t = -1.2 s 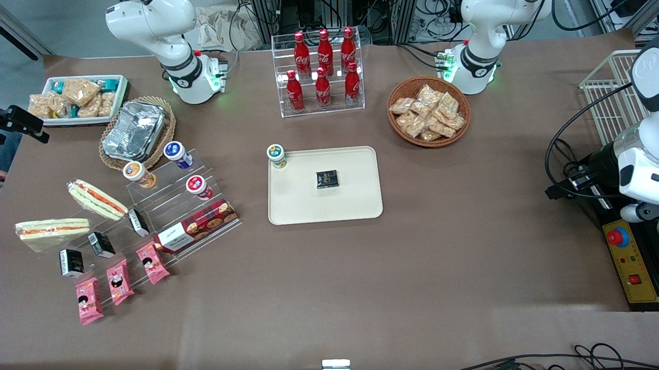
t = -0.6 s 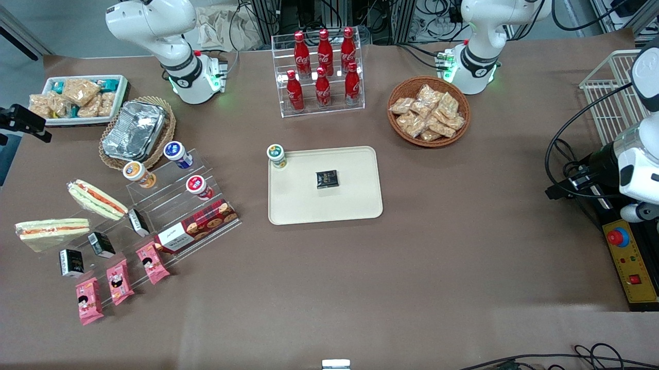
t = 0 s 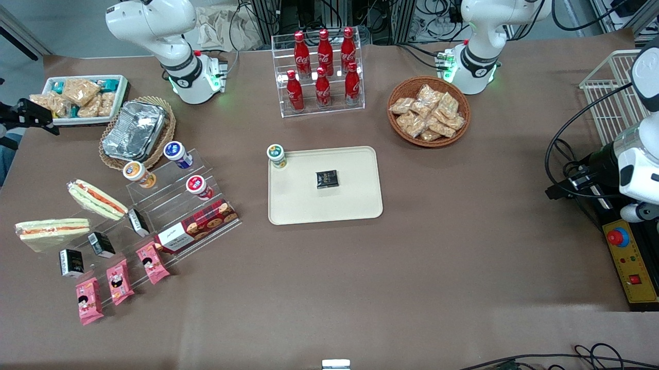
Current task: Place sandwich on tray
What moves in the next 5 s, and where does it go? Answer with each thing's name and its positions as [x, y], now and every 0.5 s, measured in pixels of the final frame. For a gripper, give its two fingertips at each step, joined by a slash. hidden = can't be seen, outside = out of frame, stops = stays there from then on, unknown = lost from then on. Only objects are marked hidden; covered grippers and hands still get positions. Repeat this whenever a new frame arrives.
gripper: [19, 146]/[57, 132] [37, 158]/[69, 140] [52, 179]/[82, 159] [57, 189]/[85, 168] [4, 173]/[40, 151] outside/[8, 150] outside/[1, 163] [7, 221]/[24, 189] [12, 240]/[26, 208] [35, 247]/[46, 217] [34, 241]/[41, 226]

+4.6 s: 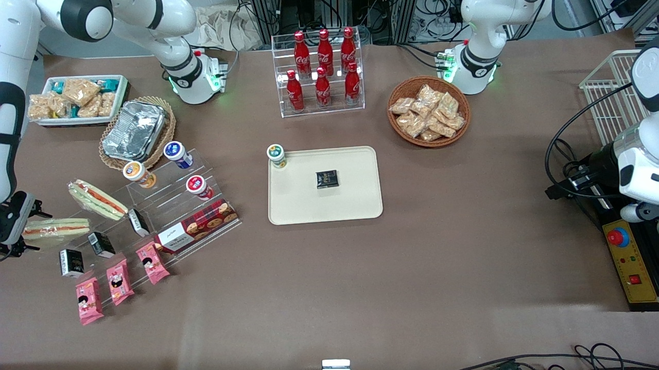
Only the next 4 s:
wrapped triangle sandwich: [50, 233] [43, 234] [34, 215] [149, 206] [252, 199] [296, 202] [306, 204] [317, 206] [317, 207]
gripper: [36, 247]/[47, 217] [27, 241]/[34, 227] [20, 214]/[26, 206] [138, 211]/[142, 202] [246, 201]/[247, 194] [300, 205]/[300, 199] [313, 206]/[313, 199] [309, 216]/[310, 193] [252, 217]/[267, 189]

